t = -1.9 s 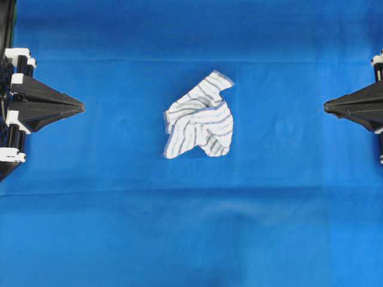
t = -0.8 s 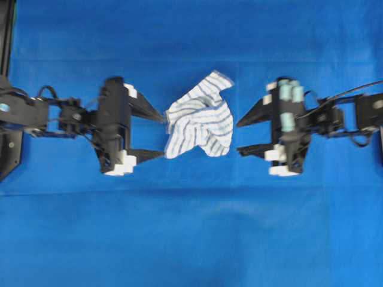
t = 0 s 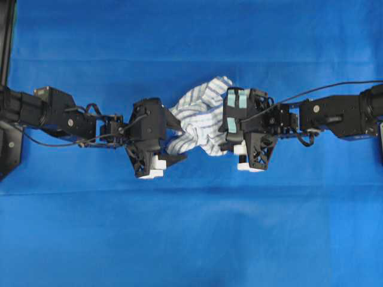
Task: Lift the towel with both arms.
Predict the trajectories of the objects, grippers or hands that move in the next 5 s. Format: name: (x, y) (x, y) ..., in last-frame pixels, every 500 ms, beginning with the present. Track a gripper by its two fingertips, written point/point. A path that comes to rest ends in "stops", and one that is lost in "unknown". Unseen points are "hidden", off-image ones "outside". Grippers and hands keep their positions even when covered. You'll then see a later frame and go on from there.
white towel with blue stripes: (201, 120) (202, 117) (204, 112) (207, 95) (210, 81) (214, 95) (221, 121) (225, 137) (225, 137) (223, 137) (217, 137)
robot's left gripper: (183, 131)/(184, 162) (179, 141)/(179, 144) (178, 124)/(178, 128) (177, 98)/(177, 103) (176, 77)/(176, 82) (176, 51)/(175, 107) (175, 68)/(175, 124) (192, 103)/(193, 147) (189, 131)/(189, 169) (187, 139)/(187, 169) (183, 147)/(184, 151)
robot's right gripper: (219, 152)/(221, 124) (220, 138)/(221, 127) (226, 116)/(227, 102) (238, 82)/(240, 65) (247, 73)/(248, 53) (245, 86)/(247, 36) (249, 104)/(252, 50) (250, 163)/(250, 122) (245, 177)/(246, 141) (240, 183)/(241, 149) (240, 171)/(240, 159)

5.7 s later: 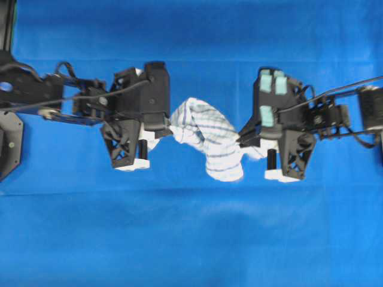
white towel with blue stripes: (209, 137) (206, 108) (203, 79) (203, 81) (204, 105) (205, 114) (205, 114) (204, 114) (204, 114) (202, 119) (195, 101)
robot's left gripper: (177, 130)/(177, 134) (173, 82)/(173, 87) (172, 47)/(172, 53) (173, 31)/(173, 58) (161, 31)/(162, 91) (174, 86)/(173, 134) (188, 111)/(186, 150) (190, 120)/(189, 156) (190, 135)/(190, 138) (184, 129)/(184, 132) (174, 106)/(173, 110)
robot's right gripper: (239, 146)/(239, 132) (245, 90)/(247, 72) (247, 55)/(250, 33) (246, 51)/(251, 19) (243, 71)/(255, 10) (249, 124)/(258, 79) (254, 152)/(262, 116) (251, 166)/(258, 133) (251, 149)/(253, 139) (243, 138)/(246, 127) (242, 97)/(246, 83)

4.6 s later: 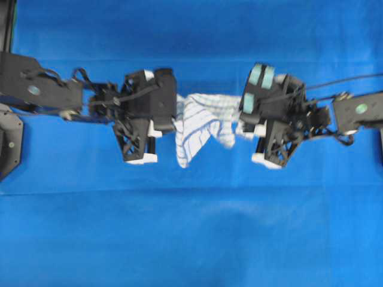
white towel with blue stripes: (202, 121) (194, 96) (185, 72) (184, 60) (192, 68) (209, 107) (209, 121) stops
robot's left gripper: (182, 126)/(182, 129) (171, 99)/(171, 104) (165, 65)/(165, 71) (166, 46)/(166, 52) (169, 49)/(168, 58) (166, 17)/(164, 86) (177, 81)/(171, 139) (182, 105)/(178, 152) (187, 126)/(183, 165) (187, 127)/(184, 163) (184, 142)/(183, 147)
robot's right gripper: (243, 132)/(246, 121) (242, 88)/(246, 73) (248, 46)/(253, 27) (258, 24)/(264, 3) (256, 32)/(262, 11) (249, 56)/outside (241, 109)/(251, 54) (240, 144)/(246, 101) (234, 154)/(239, 117) (228, 155)/(233, 121) (228, 139)/(230, 127)

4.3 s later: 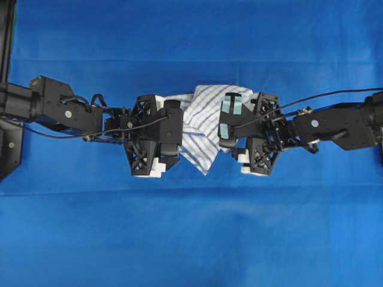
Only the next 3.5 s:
white towel with blue stripes: (209, 121) (208, 121) (207, 121) (204, 111) (195, 67) (197, 44) (203, 52) (228, 77)
robot's left gripper: (185, 126)/(182, 164) (188, 130)/(186, 160) (182, 139)/(181, 144) (177, 104)/(176, 110) (153, 44)/(153, 51) (143, 16)/(144, 25) (141, 11)/(142, 20) outside/(137, 58)
robot's right gripper: (232, 156)/(236, 121) (228, 145)/(232, 124) (227, 133)/(229, 120) (234, 93)/(238, 78) (251, 50)/(257, 30) (264, 17)/outside (269, 23)/outside (269, 40)/outside

